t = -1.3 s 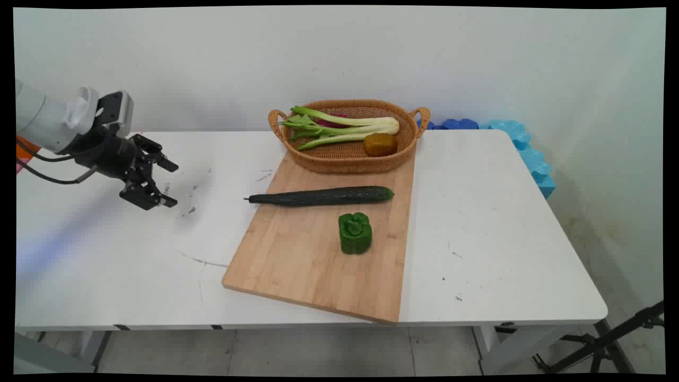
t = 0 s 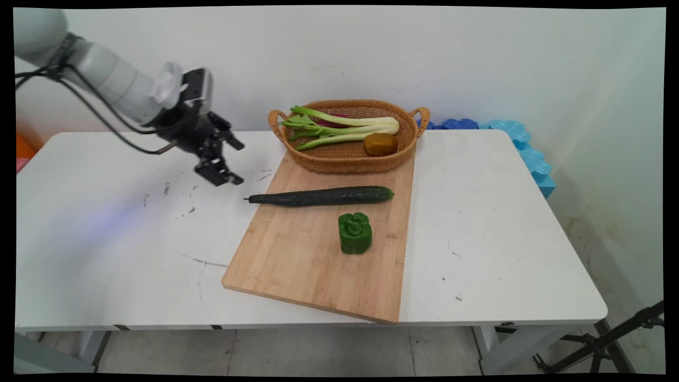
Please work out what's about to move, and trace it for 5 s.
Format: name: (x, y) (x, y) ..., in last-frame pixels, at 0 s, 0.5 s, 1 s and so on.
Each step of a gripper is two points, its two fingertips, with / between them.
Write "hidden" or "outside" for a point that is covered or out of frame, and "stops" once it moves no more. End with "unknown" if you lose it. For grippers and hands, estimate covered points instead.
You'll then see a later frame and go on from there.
brown potato: (381, 144) (381, 144) (381, 144) (381, 144) (381, 144) (381, 144) (381, 144) (382, 144) (382, 143) (381, 133) (371, 128)
black two-finger gripper: (242, 181)/(243, 146) (287, 165)/(287, 131) (323, 150)/(323, 117) (342, 148)/(342, 117) (362, 147)/(362, 117) (374, 151)/(374, 121) (379, 154)/(380, 127) (382, 152)/(382, 131) (382, 149)/(382, 131) (380, 141)/(381, 123) (370, 135)/(370, 116)

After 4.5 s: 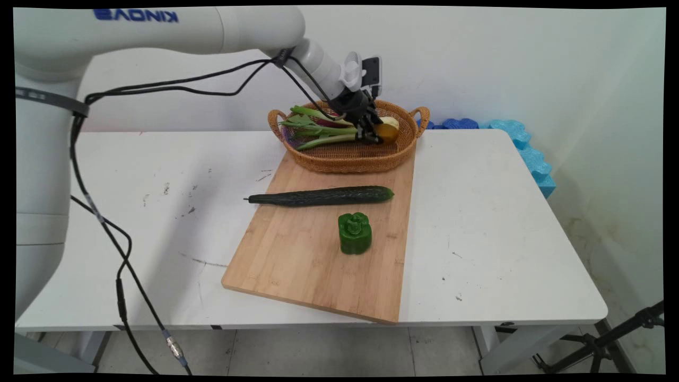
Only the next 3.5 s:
brown potato: (382, 134) (372, 129) (360, 126) (339, 142) (319, 172) (303, 204) (295, 225) (290, 237)
black two-finger gripper: (381, 141)/(382, 123) (371, 135)/(371, 116) (359, 133)/(359, 112) (337, 149)/(337, 128) (318, 178)/(316, 156) (303, 211)/(301, 188) (295, 232)/(293, 209) (290, 244)/(287, 213)

